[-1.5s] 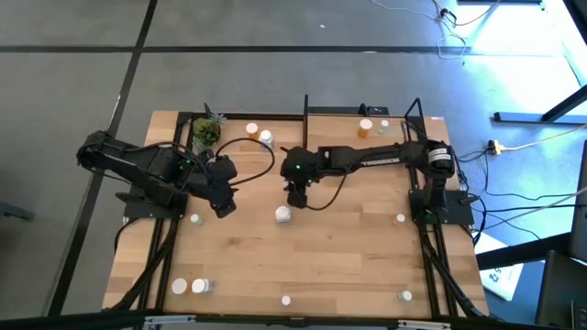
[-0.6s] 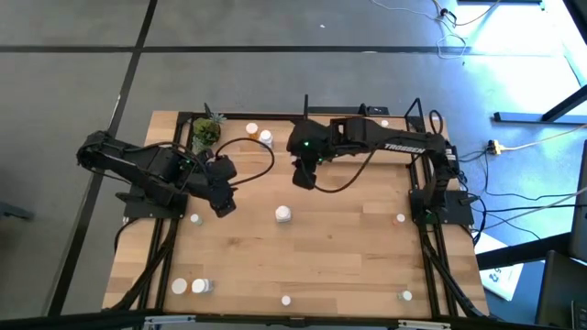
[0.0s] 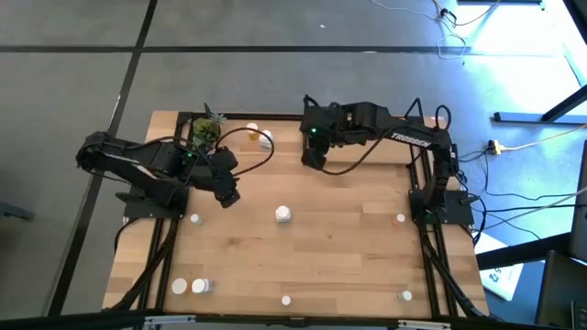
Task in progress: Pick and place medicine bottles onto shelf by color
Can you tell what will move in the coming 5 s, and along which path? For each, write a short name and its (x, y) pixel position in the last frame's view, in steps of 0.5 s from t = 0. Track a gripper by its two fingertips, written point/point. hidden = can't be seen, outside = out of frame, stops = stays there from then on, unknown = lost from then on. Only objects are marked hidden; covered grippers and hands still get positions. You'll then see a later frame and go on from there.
robot's left gripper: (233, 167)/(239, 178) (234, 160)/(241, 171) (234, 154)/(241, 165) stops
robot's right gripper: (312, 139)/(316, 132) (329, 125)/(334, 118) (340, 121)/(346, 115) (333, 119)/(339, 116) (339, 122)/(345, 120) (342, 125)/(348, 123) (340, 127)/(347, 125) stops

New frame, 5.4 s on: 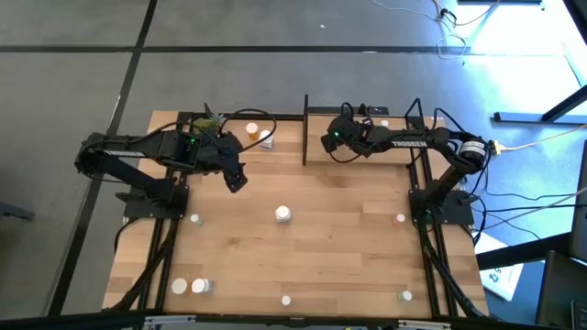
robot's right gripper: (338, 130)/(346, 127) (338, 131)/(346, 127) (338, 132)/(347, 128) (339, 133)/(347, 129) (338, 134)/(346, 130) (339, 134)/(346, 130) (337, 135)/(345, 132) (338, 135)/(345, 132) (337, 134)/(346, 130) (334, 129)/(343, 124) (339, 161)/(343, 155)

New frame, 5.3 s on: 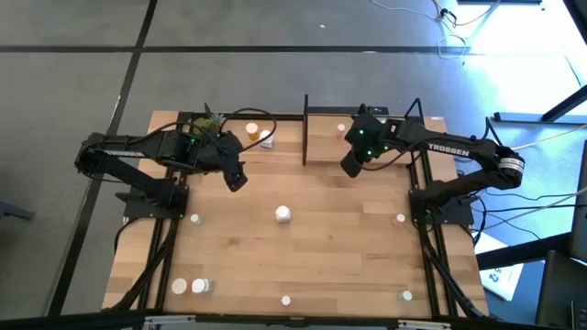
robot's left gripper: (237, 152)/(245, 163) (236, 161)/(244, 171) (234, 172)/(241, 183) (234, 152)/(241, 162) (250, 132)/(257, 142) (246, 125)/(253, 135) (244, 123)/(252, 132) stops
robot's right gripper: (344, 162)/(345, 160) (340, 181)/(340, 181) (336, 172)/(336, 171) (360, 141)/(360, 141) (379, 130)/(379, 130) (383, 133)/(383, 133) (371, 134)/(371, 134) (366, 136)/(366, 136) (365, 132)/(365, 132) (357, 135)/(357, 135) (343, 142)/(343, 142)

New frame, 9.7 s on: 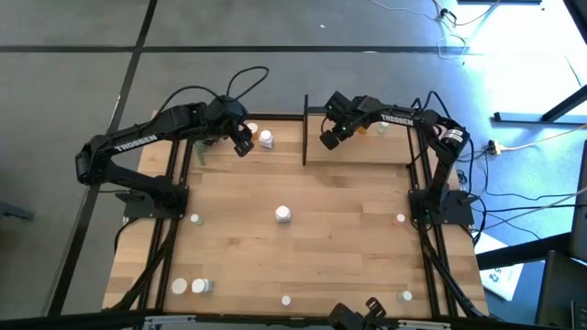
robot's left gripper: (244, 121)/(251, 131) (244, 121)/(251, 131) (244, 121)/(251, 131) (243, 121)/(250, 131) (245, 128)/(251, 138) (245, 134)/(250, 145) (250, 144)/(253, 155) (260, 167)/(257, 178) (262, 179)/(262, 190) (256, 197)/(257, 209) (257, 212)/(259, 223)
robot's right gripper: (338, 136)/(338, 136) (340, 132)/(340, 132) (339, 131)/(339, 131) (344, 127)/(344, 127) (336, 151)/(336, 151) (326, 164)/(325, 162) (323, 165)/(322, 155) (324, 162)/(324, 150) (328, 178)/(325, 166) (338, 199)/(333, 188) (326, 198)/(321, 187)

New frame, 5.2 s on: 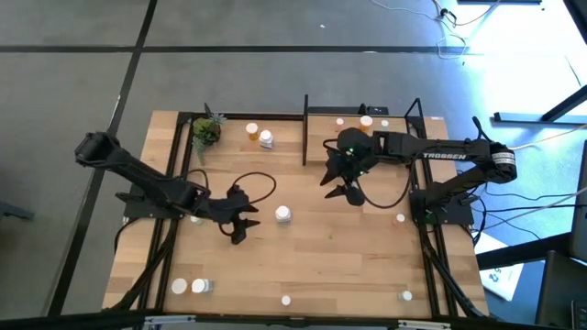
large white medicine bottle: (283, 214) (283, 214) (283, 214) (284, 211) (284, 211) (284, 211) (286, 210) (294, 208) (300, 203) (303, 201) (306, 200)
robot's left gripper: (259, 212)/(260, 223) (271, 212)/(273, 222) (278, 209)/(279, 220) (280, 207)/(282, 217) (280, 206)/(282, 217) (280, 206)/(282, 217) (280, 207)/(281, 216) (289, 205)/(290, 214) (296, 198)/(297, 207) (301, 196)/(302, 205) (301, 196)/(302, 205)

